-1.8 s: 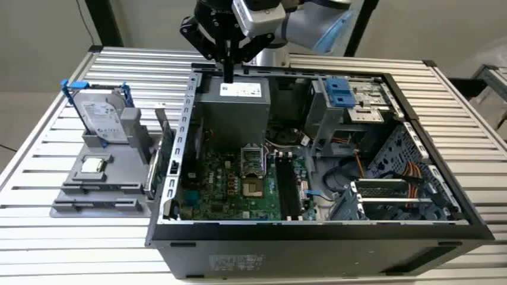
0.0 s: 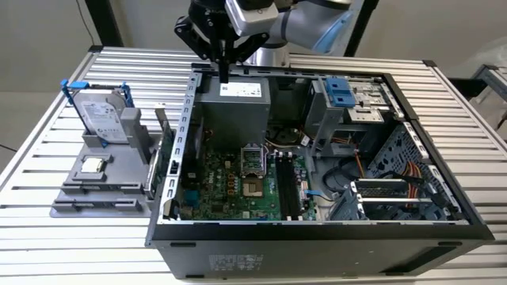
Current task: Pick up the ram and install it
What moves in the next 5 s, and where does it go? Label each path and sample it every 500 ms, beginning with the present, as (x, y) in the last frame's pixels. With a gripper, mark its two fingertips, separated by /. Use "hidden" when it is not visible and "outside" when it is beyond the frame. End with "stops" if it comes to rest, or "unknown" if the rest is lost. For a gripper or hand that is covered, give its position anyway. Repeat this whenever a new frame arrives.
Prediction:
gripper: (225, 80)/(225, 80) (221, 80)/(221, 80) (218, 80)/(218, 80) (215, 80)/(215, 80) (213, 79)/(213, 79) (209, 79)/(209, 79) (207, 79)/(207, 79) (204, 79)/(204, 79) (202, 79)/(202, 79) (199, 79)/(199, 79) (197, 79)/(197, 79)

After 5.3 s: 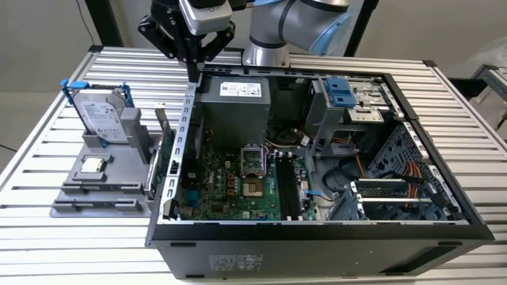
gripper: (196, 79)/(196, 79) (193, 79)/(193, 79) (191, 79)/(191, 79) (188, 79)/(188, 79) (185, 79)/(185, 79) (183, 79)/(183, 79) (179, 79)/(179, 79) (177, 79)/(177, 79) (175, 78)/(175, 78) (173, 78)/(173, 78) (171, 78)/(171, 78)

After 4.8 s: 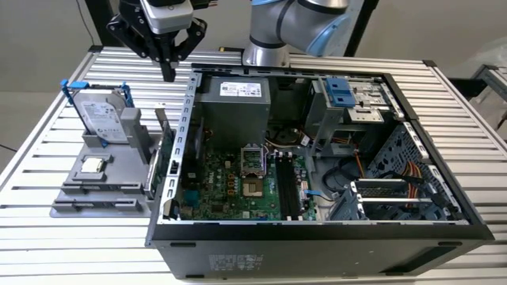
gripper: (171, 78)/(171, 78) (170, 78)/(170, 78) (168, 78)/(168, 78) (167, 78)/(167, 78) (166, 78)/(166, 78) (165, 78)/(165, 78) (164, 78)/(164, 78) (162, 78)/(162, 78) stops

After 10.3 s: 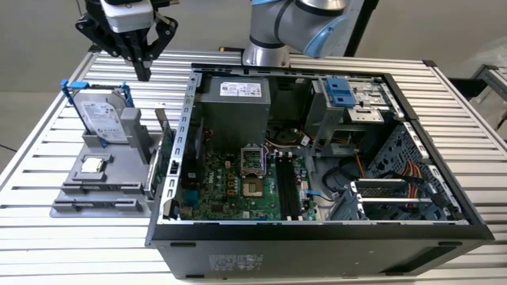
gripper: (146, 78)/(146, 78) (143, 78)/(143, 78) (140, 77)/(140, 77) (138, 77)/(138, 77) (135, 77)/(135, 77) (131, 77)/(131, 77) (128, 77)/(128, 77) (124, 77)/(124, 77) (119, 77)/(119, 77) (115, 77)/(115, 77) (110, 77)/(110, 77)

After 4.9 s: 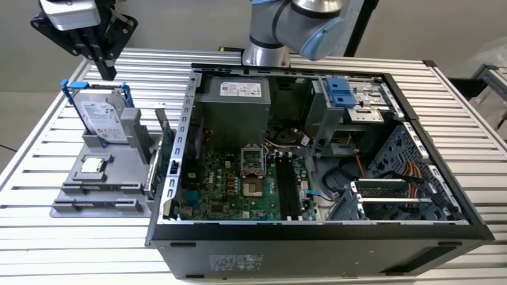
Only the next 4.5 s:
gripper: (111, 77)/(111, 77) (107, 77)/(107, 77) (103, 76)/(103, 76) (99, 76)/(99, 76) (95, 76)/(95, 76) (91, 76)/(91, 76) (87, 76)/(87, 76) (83, 76)/(83, 76) (79, 76)/(79, 76) (76, 76)/(76, 76)

